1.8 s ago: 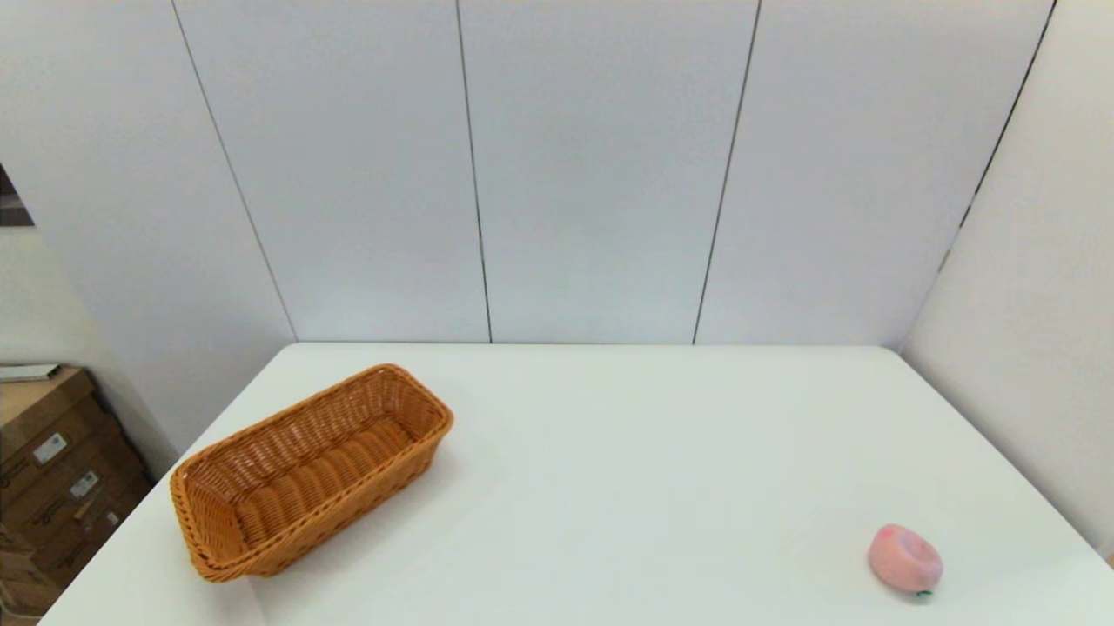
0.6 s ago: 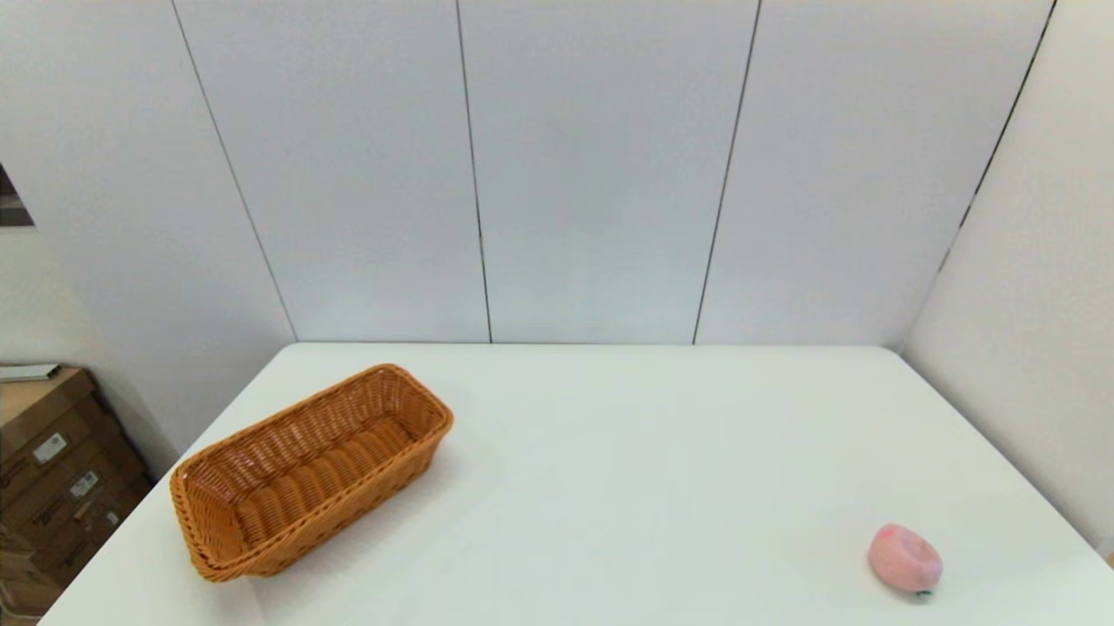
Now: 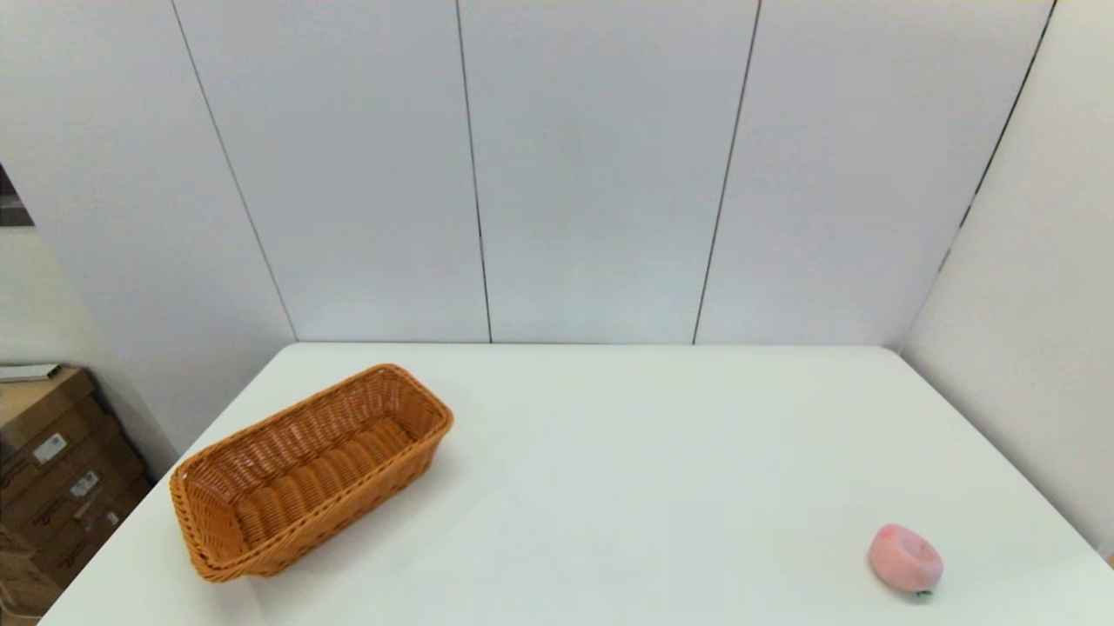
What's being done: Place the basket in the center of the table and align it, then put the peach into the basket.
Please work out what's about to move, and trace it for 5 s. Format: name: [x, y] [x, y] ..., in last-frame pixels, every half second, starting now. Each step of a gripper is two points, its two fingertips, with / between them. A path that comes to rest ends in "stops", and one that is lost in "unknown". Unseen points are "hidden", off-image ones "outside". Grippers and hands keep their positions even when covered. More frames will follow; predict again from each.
brown wicker basket: [312, 473] [312, 473] [312, 473] [312, 473] [312, 473] [313, 469] [314, 466] [324, 474] [360, 454] [458, 415] [552, 452]
left gripper: outside [150, 465]/[87, 537] [201, 484]/[137, 551] [237, 494]/[173, 557] [242, 489]/[182, 547] [240, 491]/[200, 528] [239, 492]/[216, 511] [243, 485]/[222, 504] [269, 433]/[255, 449] [363, 417]/[350, 429] [451, 438]/[439, 452]

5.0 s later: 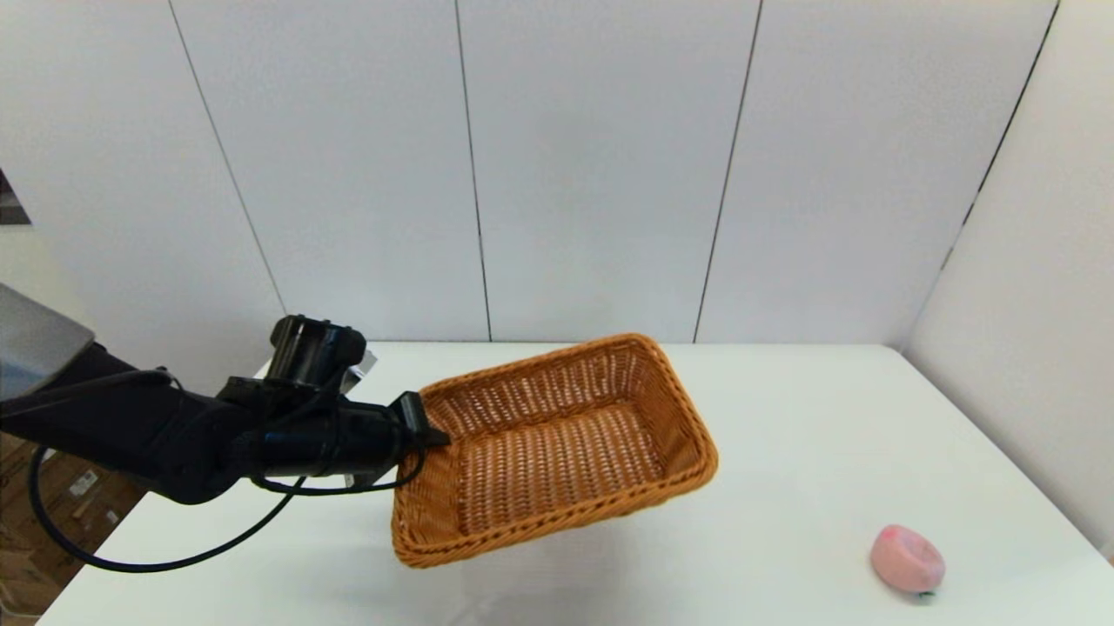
brown wicker basket: [552, 452] [560, 513] [562, 521] stops
left gripper: [451, 438]/[439, 452] [465, 477]/[452, 488] [470, 487]/[456, 497] [470, 487]/[456, 497] [474, 484]/[460, 495] [475, 482]/[460, 494] [480, 479]/[452, 504] [489, 471]/[437, 516] [479, 424]/[426, 457] [364, 353]/[284, 394] outside

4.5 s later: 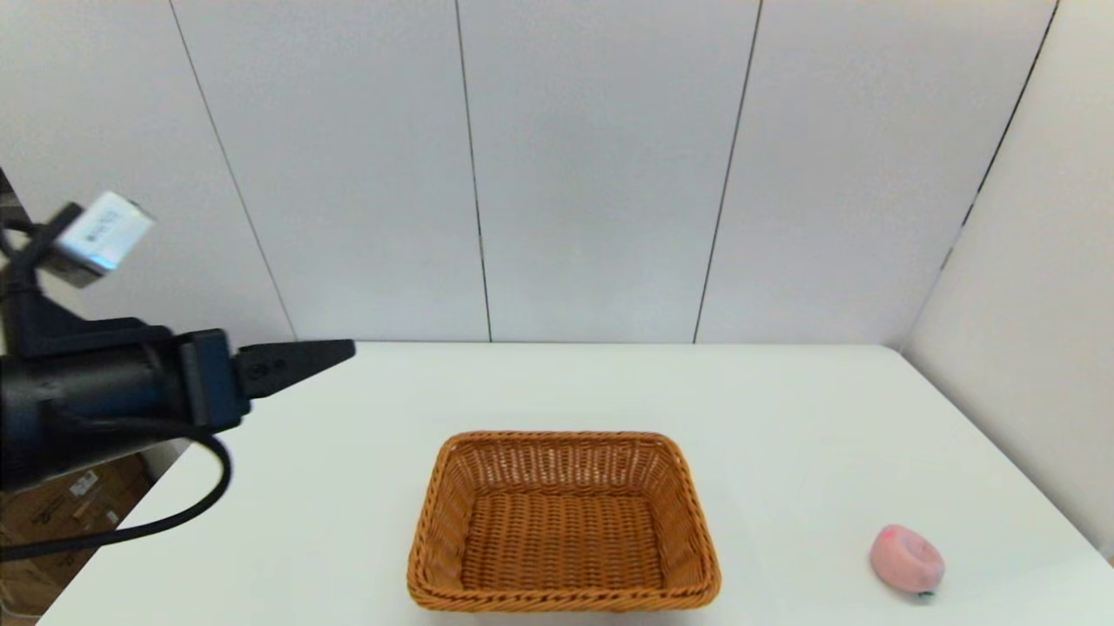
right gripper: outside outside outside outside outside outside outside [964, 570]/[1050, 574] [919, 575]/[978, 553] [884, 562]/[930, 531] [872, 572]/[925, 536]

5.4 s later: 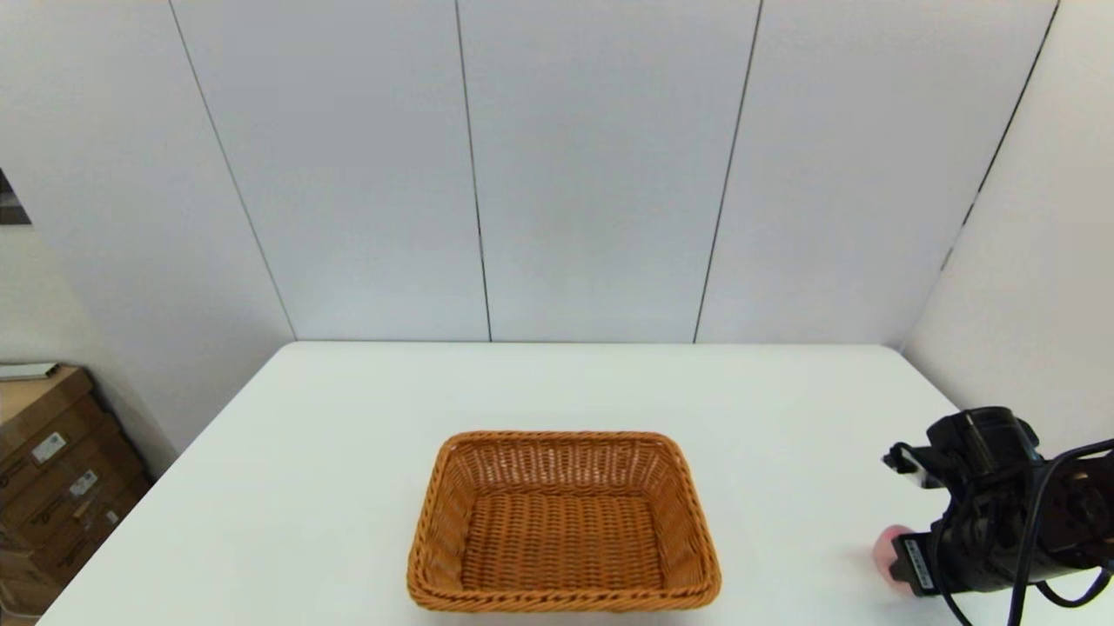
pink peach: [907, 560] [905, 532] [782, 512] [656, 494] [621, 490] [621, 534] stops
right gripper: [889, 569]/[919, 546] [899, 538]/[922, 520] [776, 521]/[805, 503] [650, 506]/[685, 486] [604, 504]/[648, 480] [624, 472]/[666, 451] outside outside outside outside outside

